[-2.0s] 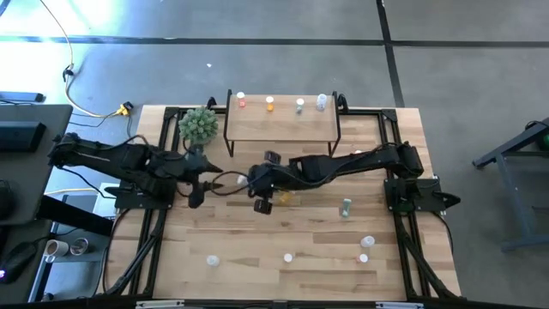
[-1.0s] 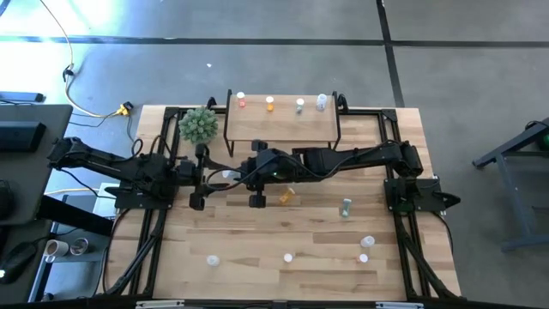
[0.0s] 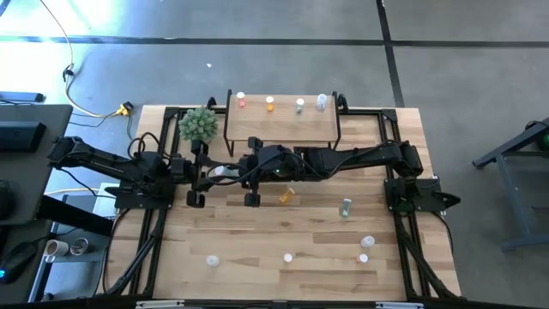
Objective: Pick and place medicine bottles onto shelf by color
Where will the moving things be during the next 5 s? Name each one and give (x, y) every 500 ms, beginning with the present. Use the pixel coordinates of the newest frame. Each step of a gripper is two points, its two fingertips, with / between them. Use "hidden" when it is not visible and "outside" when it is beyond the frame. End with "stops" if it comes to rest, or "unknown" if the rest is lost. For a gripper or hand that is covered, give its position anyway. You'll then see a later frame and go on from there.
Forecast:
green bottle with white cap: (225, 173) (224, 172) (224, 171) (224, 170) (223, 170) (223, 169) (226, 165) (233, 166) (243, 164) (255, 162) (260, 161)
robot's left gripper: (228, 166)/(227, 176) (227, 167)/(226, 174) (229, 166)/(228, 174) (229, 164)/(229, 175) (229, 164)/(229, 172) (229, 164)/(229, 171) (231, 160)/(232, 166) (236, 161)/(237, 166) (245, 158)/(247, 163) (256, 158)/(258, 163) (266, 156)/(268, 162)
robot's right gripper: (228, 176)/(228, 171) (228, 175)/(228, 169) (226, 175)/(227, 169) (225, 175)/(226, 169) (226, 174)/(226, 168) (227, 174)/(228, 166) (238, 176)/(239, 162) (258, 160)/(260, 148) (263, 162)/(263, 149) stops

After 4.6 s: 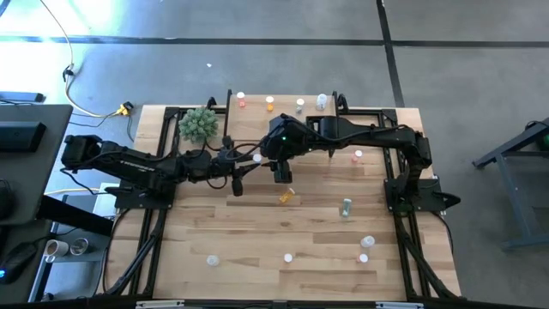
green bottle with white cap: (257, 161) (261, 161) (265, 161) (267, 160) (267, 160) (266, 160) (266, 160) (277, 142) (288, 125) (297, 111) (298, 114)
robot's right gripper: (263, 165)/(262, 153) (264, 165)/(264, 153) (264, 160)/(264, 148) (265, 162)/(265, 152) (265, 162)/(265, 154) (265, 161)/(265, 155) (265, 161)/(266, 155) (269, 155)/(270, 148) (287, 125)/(288, 119) (298, 112)/(300, 107) (300, 116)/(303, 112)

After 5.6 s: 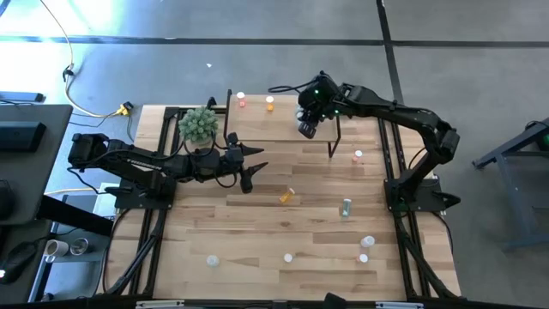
robot's left gripper: (264, 151)/(268, 162) (264, 151)/(268, 162) (264, 151)/(268, 162) (264, 151)/(268, 162) (264, 151)/(268, 162) (264, 151)/(268, 162) (264, 151)/(268, 162) (263, 151)/(267, 162) (259, 157)/(262, 169) (254, 171)/(256, 183) (254, 177)/(255, 189)
robot's right gripper: (299, 119)/(301, 115) (298, 122)/(300, 117) (298, 120)/(300, 116) (298, 121)/(301, 115) (299, 121)/(302, 113) (297, 120)/(300, 113) (294, 117)/(297, 110) (296, 115)/(299, 108) (300, 143)/(302, 135) (305, 175)/(306, 166) (310, 204)/(311, 195)

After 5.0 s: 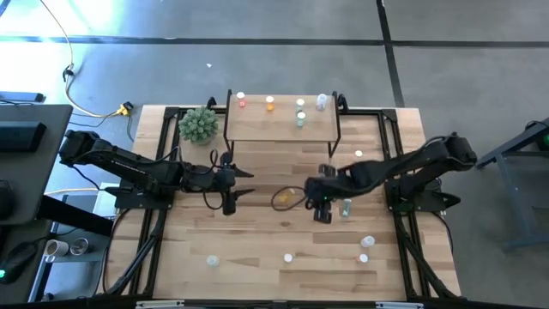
orange bottle with white cap: (288, 258) (288, 258) (288, 258) (288, 258) (288, 258) (288, 258) (288, 258) (286, 254) (283, 248) (280, 243) (272, 222)
robot's left gripper: (254, 177)/(255, 189) (254, 177)/(255, 189) (254, 177)/(255, 189) (254, 188)/(254, 200) (253, 192)/(253, 204) (254, 192)/(253, 203) (254, 192)/(253, 203) (254, 192)/(253, 203) (254, 192)/(253, 203) (254, 189)/(253, 201) (252, 184)/(251, 197)
robot's right gripper: (309, 202)/(311, 193) (309, 225)/(310, 216) (308, 237)/(308, 228) (305, 252)/(303, 239) (298, 261)/(296, 248) (292, 262)/(290, 250) (289, 265)/(287, 253) (288, 264)/(286, 254) (288, 262)/(286, 256) (280, 249)/(280, 244) (271, 226)/(271, 222)

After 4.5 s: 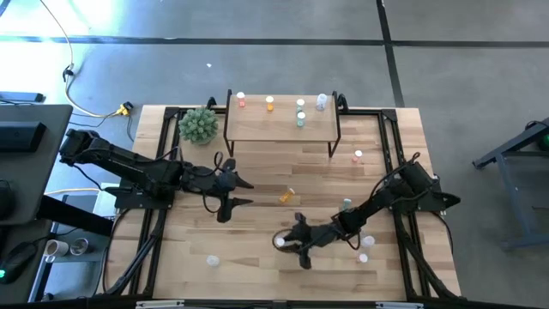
orange bottle with white cap: (280, 243) (272, 220) (263, 210) (260, 207) (259, 206) stops
robot's left gripper: (254, 188)/(253, 200) (252, 184)/(250, 197) (252, 190)/(250, 201) (254, 197)/(251, 208) (261, 198)/(259, 210) (261, 199)/(259, 210) (262, 202)/(260, 213) (262, 202)/(260, 212) (262, 204)/(260, 211) stops
robot's right gripper: (279, 247)/(279, 242) (270, 225)/(271, 220) (260, 215)/(260, 210) (260, 212)/(261, 207) (260, 211)/(261, 206) (259, 211)/(260, 206) (260, 211)/(261, 206) (260, 211)/(261, 206) (260, 211)/(261, 206) (260, 212)/(261, 205) (265, 205)/(267, 196)

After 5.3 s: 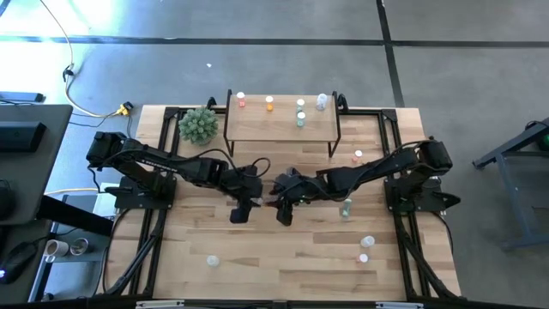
orange bottle with white cap: (257, 203) (257, 180) (256, 152) (255, 114) (268, 115) (270, 118) (270, 118) (270, 118) (270, 118) hidden hidden
robot's left gripper: (261, 199)/(260, 206) (262, 177)/(261, 184) (261, 147)/(262, 154) (259, 107)/(261, 114) (267, 112)/(268, 118) stops
robot's right gripper: (267, 203)/(270, 194) (278, 196)/(281, 187) (292, 169)/(296, 160) (299, 165)/(303, 157) (302, 167)/(306, 158) stops

